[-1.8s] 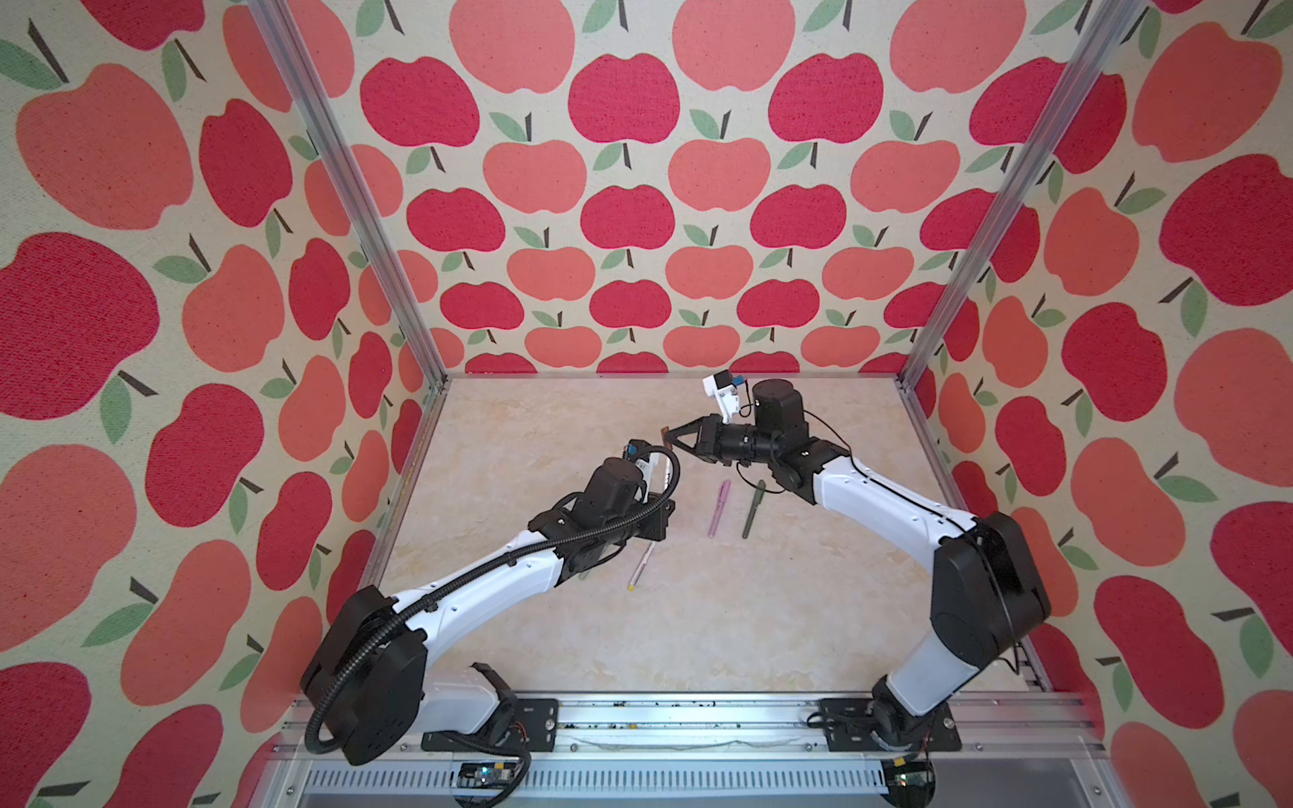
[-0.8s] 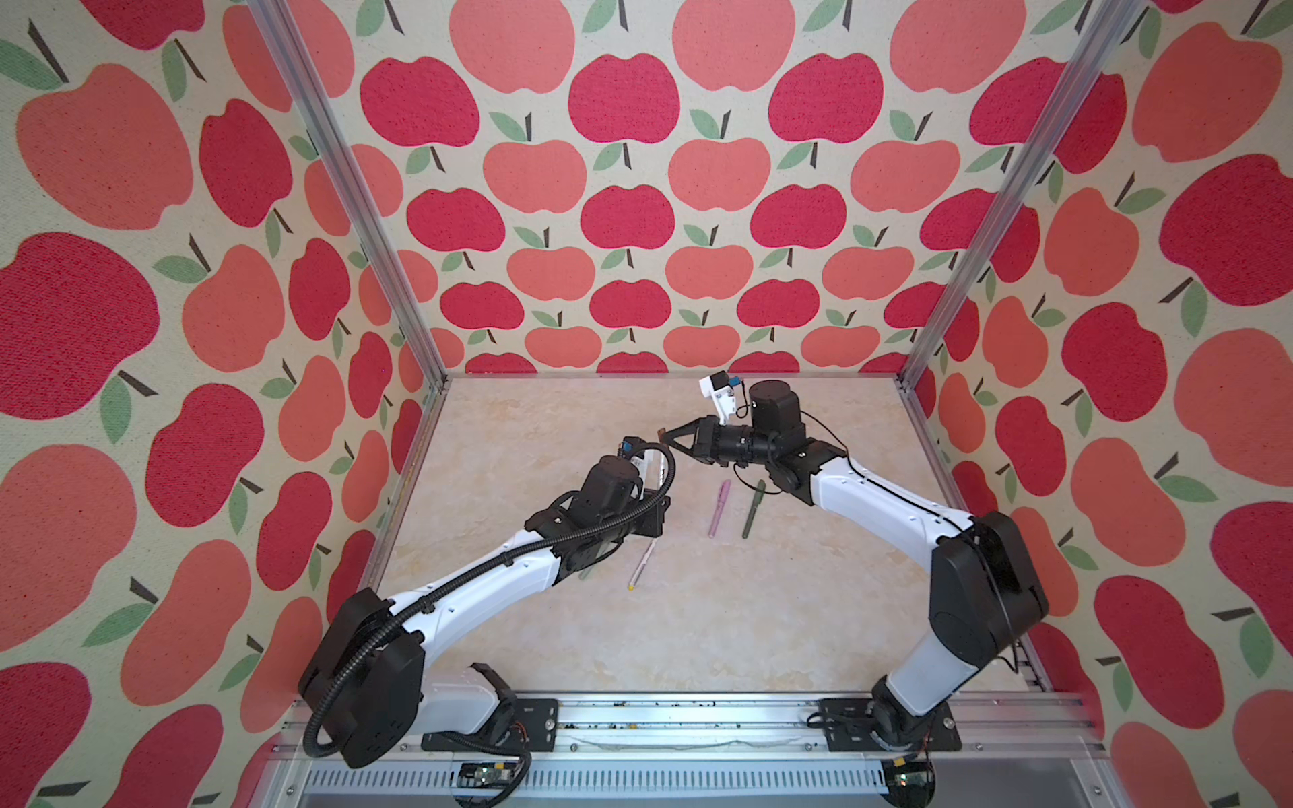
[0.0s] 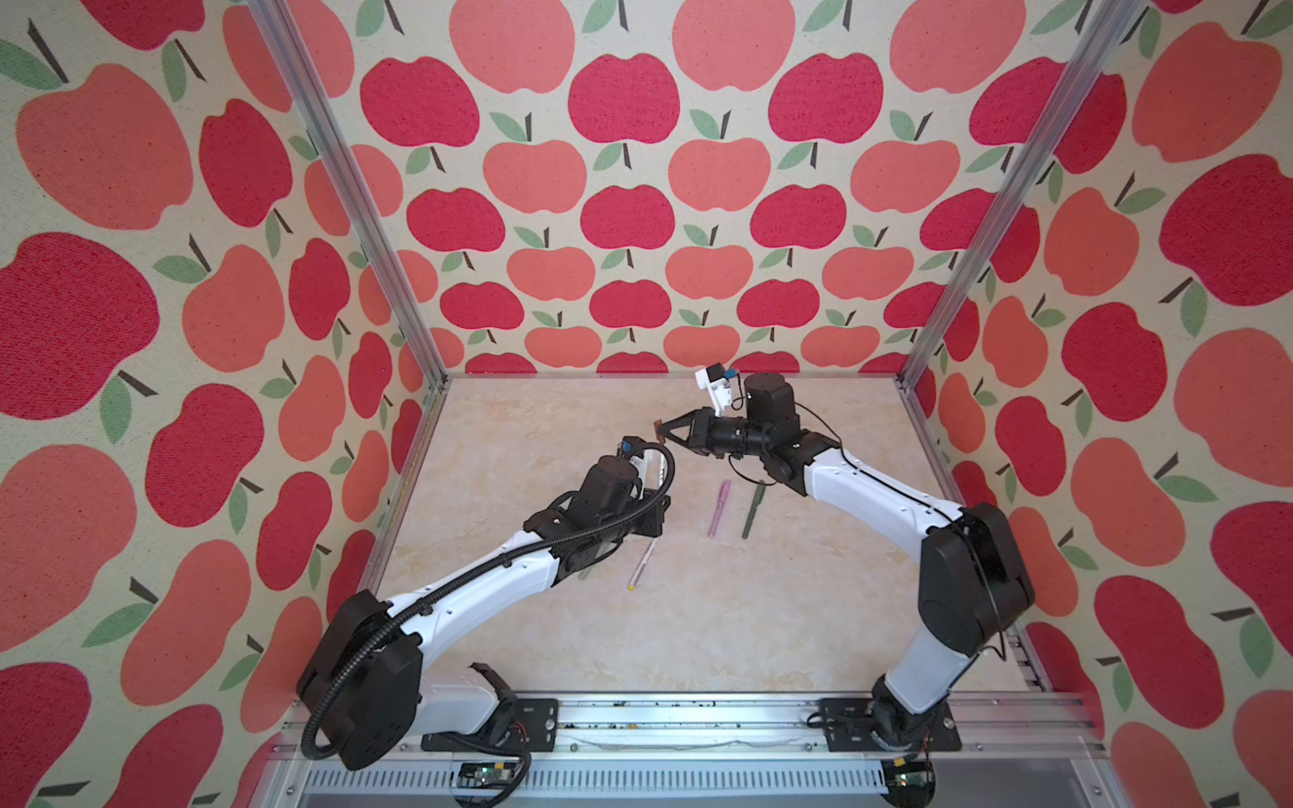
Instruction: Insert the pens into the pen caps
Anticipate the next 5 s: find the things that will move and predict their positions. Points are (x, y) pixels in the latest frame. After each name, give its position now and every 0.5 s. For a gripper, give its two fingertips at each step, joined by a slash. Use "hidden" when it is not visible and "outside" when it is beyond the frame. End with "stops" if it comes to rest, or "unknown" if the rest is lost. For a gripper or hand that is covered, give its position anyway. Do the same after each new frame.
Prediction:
brown pen cap: (659, 426) (659, 428) (657, 432) (657, 433) (660, 428) (665, 422) (665, 422) (667, 410) (673, 418) (685, 443) (690, 457)
white pen with brown end: (659, 487) (659, 487) (657, 488) (658, 486) (662, 478) (665, 471) (665, 471) (665, 459) (669, 467) (672, 487) (674, 497)
left gripper: (669, 499)/(669, 507) (669, 499)/(669, 507) (667, 498)/(667, 506) (667, 496)/(667, 504) (670, 488)/(670, 496) (673, 481)/(673, 489) (673, 481)/(673, 489) (673, 467)/(673, 475) (677, 471)/(677, 479) (680, 490)/(680, 499) (684, 499)/(682, 507)
right gripper: (657, 424)/(657, 432) (657, 426)/(657, 434) (655, 430)/(655, 438) (656, 430)/(656, 438) (660, 424)/(660, 433) (665, 420)/(665, 428) (665, 420)/(665, 428) (673, 436)/(673, 448) (683, 438)/(683, 446) stops

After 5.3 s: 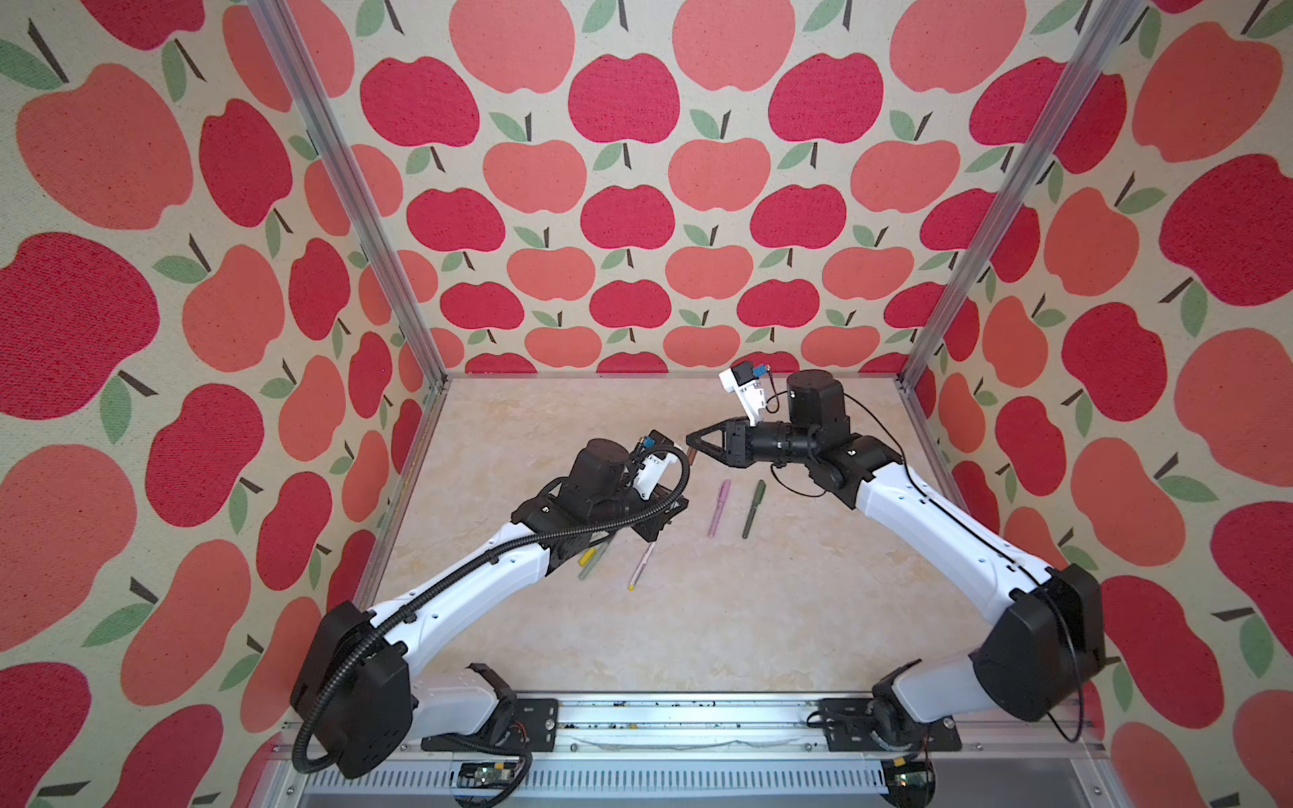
brown pen cap: (691, 457) (692, 449) (693, 440) (691, 432) (689, 429) (687, 428) (685, 428) (685, 409) (683, 446) hidden hidden
white pen with brown end: (675, 497) (676, 491) (677, 483) (678, 473) (679, 467) (677, 463) (675, 463) (678, 451) (677, 487) (683, 499) (691, 501)
left gripper: (685, 499)/(683, 507) (686, 491)/(684, 499) (687, 484)/(685, 492) (688, 475)/(686, 483) (689, 468)/(687, 476) (687, 463)/(685, 471) (684, 464)/(682, 472) (688, 453)/(686, 461) (686, 491)/(684, 499) (686, 504)/(688, 508) (687, 507)/(695, 507)
right gripper: (687, 434)/(687, 442) (688, 427)/(688, 435) (689, 419)/(689, 428) (687, 413)/(687, 421) (687, 407)/(687, 415) (685, 404)/(685, 412) (682, 406)/(682, 414) (692, 414)/(692, 422) (719, 405)/(719, 413) (744, 415)/(744, 423) (768, 432)/(768, 438)

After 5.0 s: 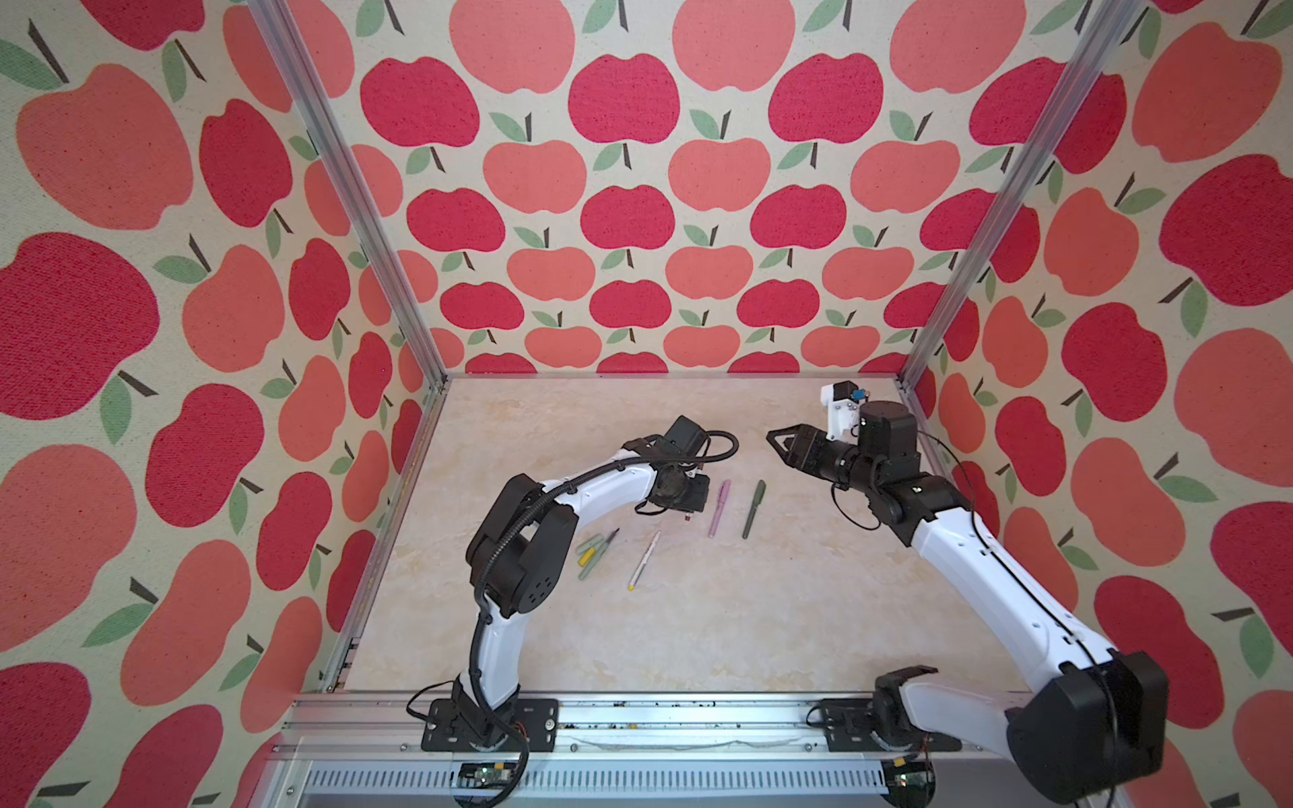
left gripper: (687, 507)/(695, 507) (687, 507)/(695, 508) (686, 510)/(694, 511) (684, 515)/(692, 516) (679, 517)/(694, 519) (675, 519)/(699, 523) (656, 536)/(676, 540) (640, 561)/(659, 566) (635, 573)/(652, 578) (638, 574)/(647, 576) (612, 572)/(620, 574)
right gripper: (768, 432)/(768, 438) (768, 435)/(768, 443) (767, 437)/(767, 445) (766, 438)/(766, 446) (766, 438)/(766, 446) (766, 438)/(766, 446) (757, 455)/(757, 463) (745, 471)/(745, 478) (741, 475)/(741, 481) (741, 475)/(741, 481) (719, 473)/(719, 479)

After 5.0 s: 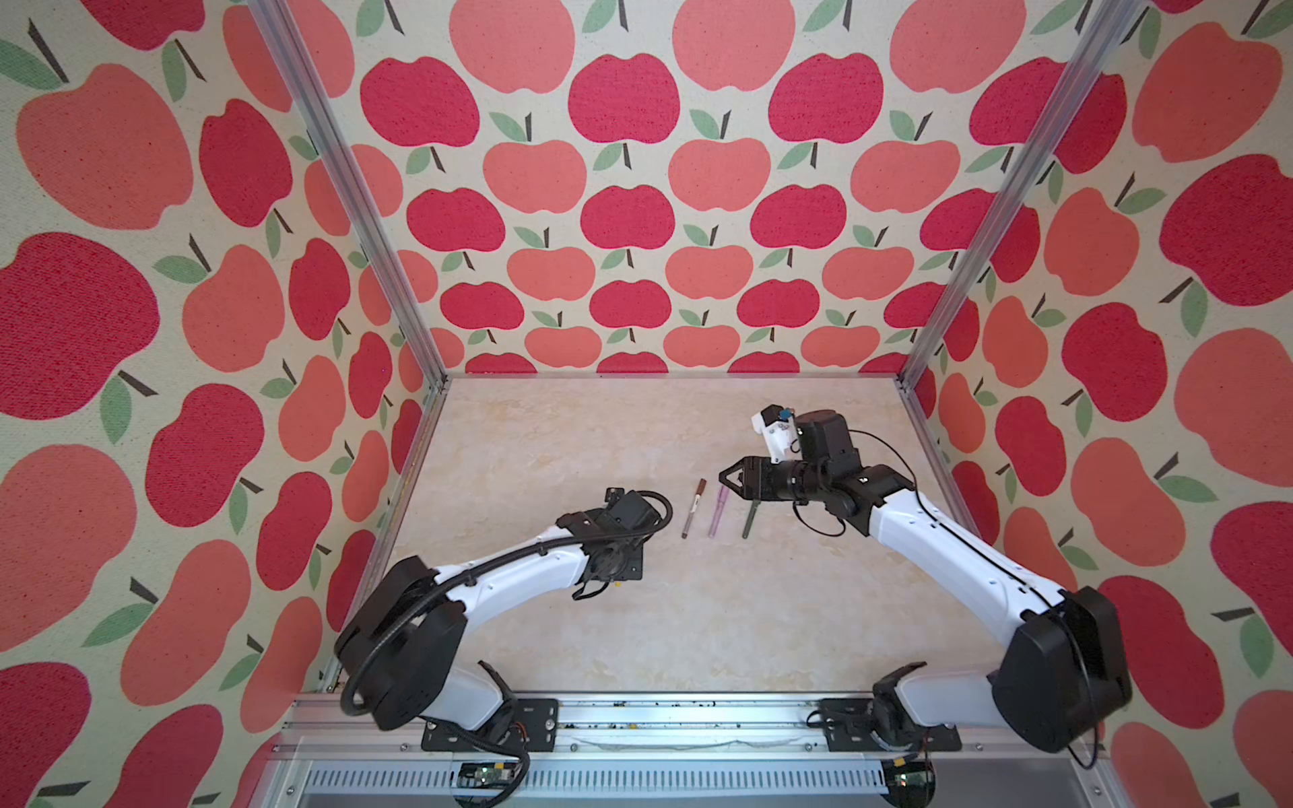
white pen with yellow end: hidden (564, 535) (610, 521) (613, 521) (616, 521) (618, 521) hidden hidden hidden hidden hidden
left gripper: (612, 572)/(620, 574) (568, 549)/(572, 555) (614, 531)/(612, 539) (619, 527)/(618, 535) (624, 523)/(624, 531) (621, 522)/(622, 530) (587, 539)/(589, 546) (552, 555)/(556, 562) stops
right gripper: (719, 473)/(719, 479) (642, 497)/(644, 505) (614, 479)/(614, 485) (611, 482)/(611, 489) (607, 486)/(607, 493) (604, 490)/(604, 498) (602, 496)/(603, 504) (600, 502)/(602, 510) (581, 557)/(585, 565) stops

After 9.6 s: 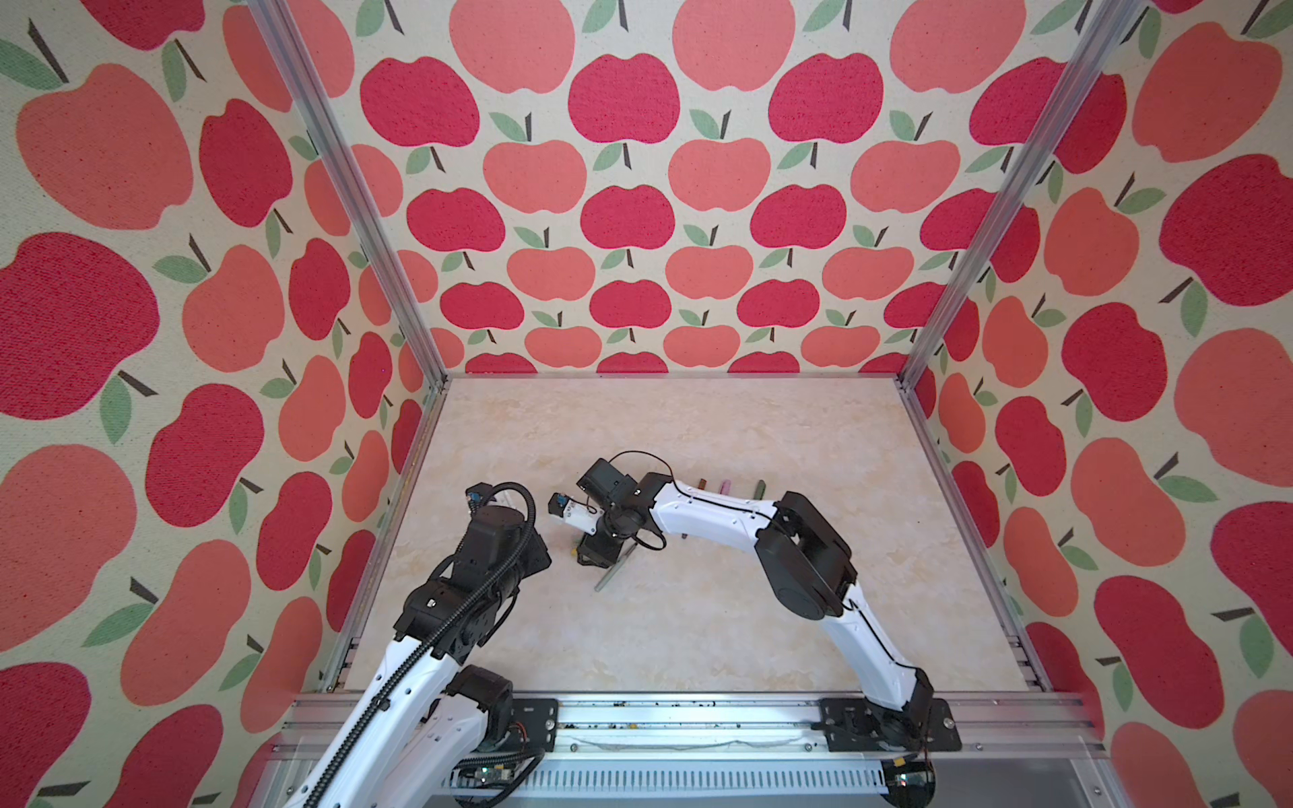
white pen with yellow end: hidden hidden hidden hidden hidden (624, 509) (655, 501) stops
left gripper: (546, 553)/(550, 560) (544, 555)/(548, 561) (542, 557)/(546, 563) (543, 556)/(547, 562) (554, 548)/(558, 554) (619, 526)/(620, 534) (664, 515)/(664, 523) stops
right gripper: (576, 558)/(586, 566) (567, 554)/(577, 562) (571, 555)/(577, 562) (573, 553)/(578, 559) (596, 517)/(599, 523) (648, 461)/(648, 467) (662, 441)/(662, 447) stops

